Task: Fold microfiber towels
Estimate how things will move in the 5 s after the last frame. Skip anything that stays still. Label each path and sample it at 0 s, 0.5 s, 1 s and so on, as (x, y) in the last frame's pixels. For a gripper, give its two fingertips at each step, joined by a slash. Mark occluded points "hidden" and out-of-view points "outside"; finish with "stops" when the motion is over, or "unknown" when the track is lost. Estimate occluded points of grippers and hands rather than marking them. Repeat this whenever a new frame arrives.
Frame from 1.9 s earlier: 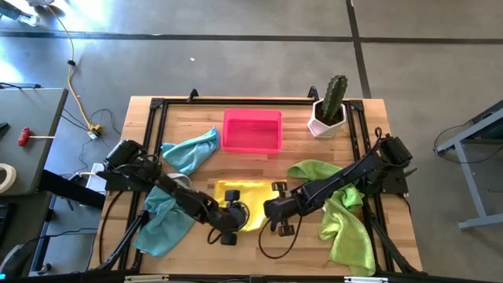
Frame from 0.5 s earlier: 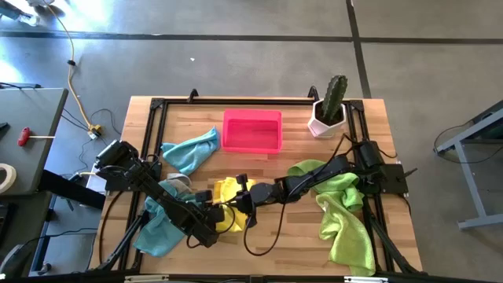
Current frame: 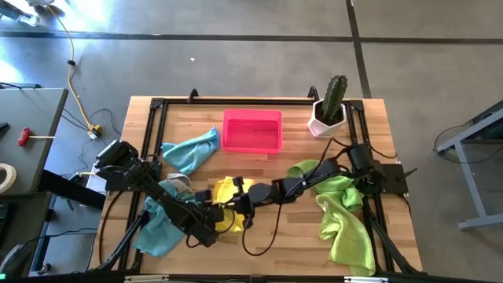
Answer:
yellow towel: (234, 204) (234, 204) (233, 204) (233, 205) (234, 206) (236, 207) (240, 209) (239, 209) (240, 206) (244, 204) (246, 205)
robot's left gripper: (216, 212)/(216, 218) (215, 212)/(216, 218) (211, 215)/(211, 222) (225, 212)/(226, 219) (225, 208)/(226, 214) (224, 198)/(225, 204) (241, 192)/(241, 198) (229, 212)/(229, 218) (220, 202)/(222, 208) (230, 192)/(230, 198) (228, 197)/(228, 204)
robot's right gripper: (221, 207)/(221, 207) (222, 211)/(222, 209) (230, 211)/(228, 202) (246, 193)/(245, 186) (249, 191)/(247, 185) (259, 212)/(258, 205) (267, 217)/(266, 210) (258, 201)/(256, 194) (257, 199)/(255, 193) (263, 212)/(262, 205) (263, 204)/(263, 197)

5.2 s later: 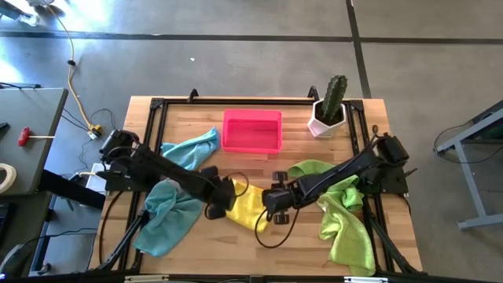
yellow towel: (246, 205) (246, 205) (246, 205) (246, 205) (246, 206) (246, 207) (246, 207) (246, 207) (246, 207) (248, 207) (253, 191)
robot's left gripper: (218, 188)/(220, 198) (211, 179)/(212, 188) (220, 179)/(222, 185) (222, 183)/(227, 191) (228, 191)/(233, 199) (223, 196)/(226, 203) (224, 192)/(227, 198) (228, 194)/(232, 200) (231, 194)/(234, 198) (237, 199)/(237, 199) (249, 171)/(249, 171)
robot's right gripper: (270, 202)/(270, 195) (286, 198)/(286, 190) (290, 196)/(290, 189) (288, 197)/(289, 190) (288, 199)/(289, 191) (288, 199)/(289, 192) (288, 200)/(288, 193) (288, 201)/(288, 193) (286, 201)/(286, 194) (288, 202)/(288, 194) (290, 203)/(290, 196)

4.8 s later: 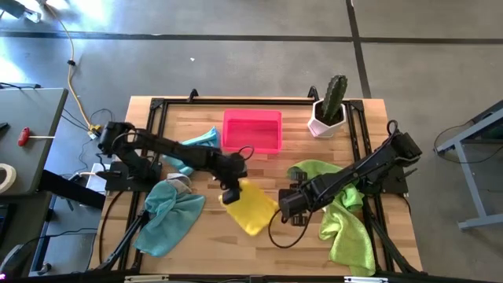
yellow towel: (250, 207) (258, 167) (264, 154) (269, 139) (260, 127) (250, 124) stops
robot's left gripper: (241, 189)/(241, 189) (252, 152)/(252, 152) (257, 135)/(257, 135) (265, 123)/(265, 123) (247, 112)/(248, 112) (239, 119)/(239, 120) (232, 115)/(237, 120) (247, 137)/(250, 144) (242, 191)/(242, 201) (223, 207)/(223, 217) (224, 204)/(225, 214)
robot's right gripper: (290, 203)/(290, 196) (290, 203)/(290, 196) (291, 200)/(291, 193) (291, 200)/(291, 193) (290, 200)/(291, 193) (290, 200)/(291, 193) (291, 200)/(291, 193) (306, 189)/(309, 183) (307, 179)/(311, 171) (301, 172)/(306, 163) (302, 168)/(306, 163)

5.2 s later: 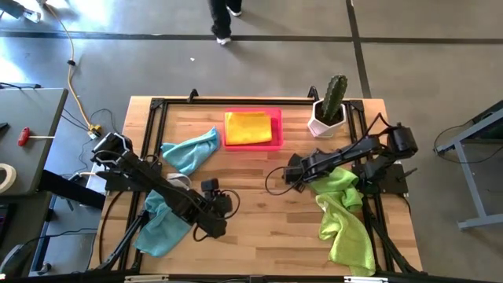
green towel: (328, 182) (310, 194) (303, 192) (296, 190) (296, 190) (295, 192) (293, 194) (290, 196) (288, 197) stops
robot's left gripper: (226, 200)/(227, 210) (236, 196)/(238, 206) (253, 187)/(256, 198) (254, 178)/(257, 186) (255, 187)/(255, 188) (249, 218)/(249, 218) (249, 219)/(249, 219) (250, 218)/(250, 218) (246, 219)/(246, 219) (245, 222)/(245, 222) (243, 221)/(243, 221)
robot's right gripper: (304, 170)/(304, 169) (275, 185)/(275, 185) (263, 180)/(263, 180) (262, 179)/(262, 179) (262, 181)/(262, 181) (270, 211)/(270, 202) (267, 217)/(268, 209) (256, 210)/(259, 203) (265, 207)/(267, 199) (278, 196)/(281, 190) (283, 196)/(283, 194)

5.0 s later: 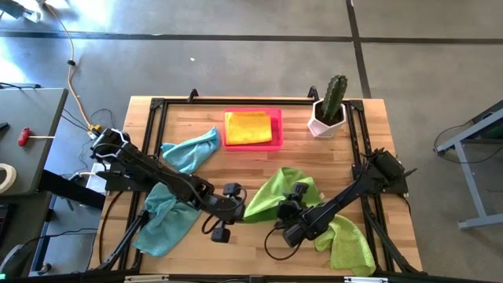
green towel: (284, 197) (276, 192) (267, 182) (258, 164) (255, 150) (255, 145) (256, 140) (255, 140) (254, 142) (252, 148) (253, 186)
robot's left gripper: (243, 221)/(243, 221) (235, 206)/(235, 206) (230, 166)/(230, 166) (230, 137)/(230, 137) (231, 136)/(231, 136) (223, 112)/(223, 112) (223, 114)/(224, 114) (232, 150)/(232, 150) (222, 132)/(222, 132) (217, 141)/(217, 141) (216, 211)/(216, 211)
robot's right gripper: (283, 196)/(283, 194) (284, 195)/(284, 195) (283, 170)/(283, 170) (285, 140)/(285, 140) (285, 149)/(285, 149) (290, 115)/(290, 115) (290, 120)/(290, 120) (290, 136)/(290, 136) (289, 129)/(289, 129) (287, 136)/(287, 136) (285, 204)/(285, 204)

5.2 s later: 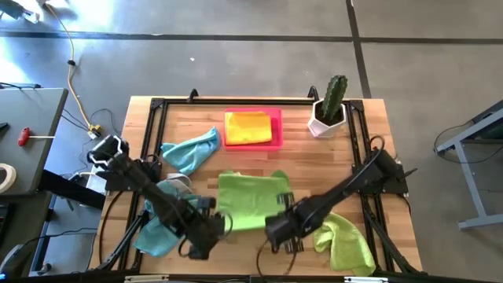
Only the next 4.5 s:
green towel: (254, 201) (251, 212) (250, 213) (250, 197) (250, 164) (251, 145) (252, 163) (254, 196) stops
robot's left gripper: (215, 232)/(215, 232) (213, 255)/(213, 255) (216, 262)/(216, 262) (220, 212)/(220, 212) (225, 145)/(225, 145) (220, 113)/(220, 113) (221, 183)/(221, 183) (223, 232)/(223, 232) (226, 242)/(226, 242) (228, 211)/(228, 211)
robot's right gripper: (283, 224)/(283, 224) (281, 245)/(281, 245) (280, 248)/(280, 248) (283, 194)/(283, 194) (278, 142)/(278, 142) (279, 112)/(279, 112) (289, 177)/(289, 177) (287, 221)/(287, 221) (285, 232)/(285, 232) (285, 215)/(285, 215)

